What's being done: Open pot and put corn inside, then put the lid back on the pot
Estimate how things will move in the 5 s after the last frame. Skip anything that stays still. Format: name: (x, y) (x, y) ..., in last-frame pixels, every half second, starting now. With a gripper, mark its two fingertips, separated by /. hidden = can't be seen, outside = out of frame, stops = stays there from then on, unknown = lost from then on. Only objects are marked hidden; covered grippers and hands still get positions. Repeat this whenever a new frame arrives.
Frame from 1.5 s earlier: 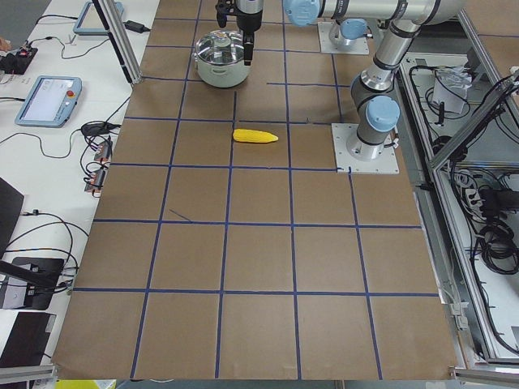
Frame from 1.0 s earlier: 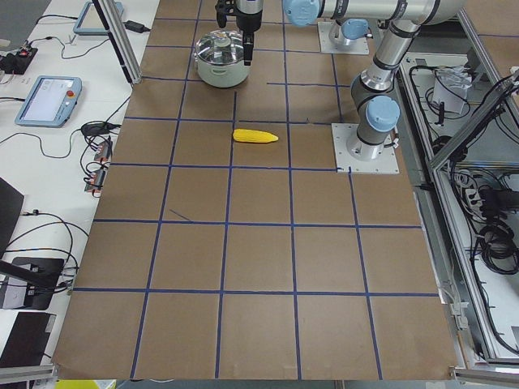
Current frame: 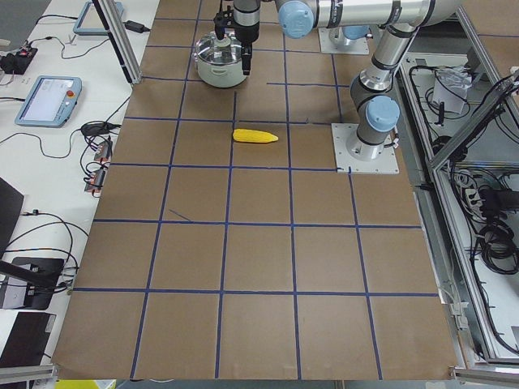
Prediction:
yellow corn cob: (255, 136) (255, 136) (255, 136) (255, 136) (255, 136) (255, 136) (255, 136) (255, 136) (253, 131) (252, 126) (250, 121)
right gripper: (246, 75)/(246, 68) (247, 95)/(247, 88) (247, 115)/(248, 108) (248, 131)/(249, 124) (247, 136)/(248, 128) (246, 142)/(247, 132) (246, 141)/(247, 133) (246, 140)/(247, 132) (245, 134)/(246, 127) (244, 128)/(244, 122) (243, 122)/(243, 116)

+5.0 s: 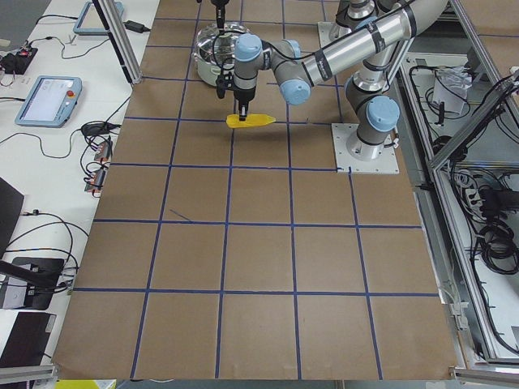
yellow corn cob: (250, 121) (240, 91) (231, 61) (224, 41) (224, 50) (223, 54) stops
right gripper: (242, 122)/(242, 116) (234, 92)/(233, 87) (225, 63)/(223, 58) (220, 41)/(217, 37) (226, 41)/(221, 36) (225, 50)/(222, 44) (221, 64)/(219, 57) (227, 72)/(228, 64) (246, 71)/(246, 64) (245, 69)/(246, 61) (245, 66)/(246, 59)

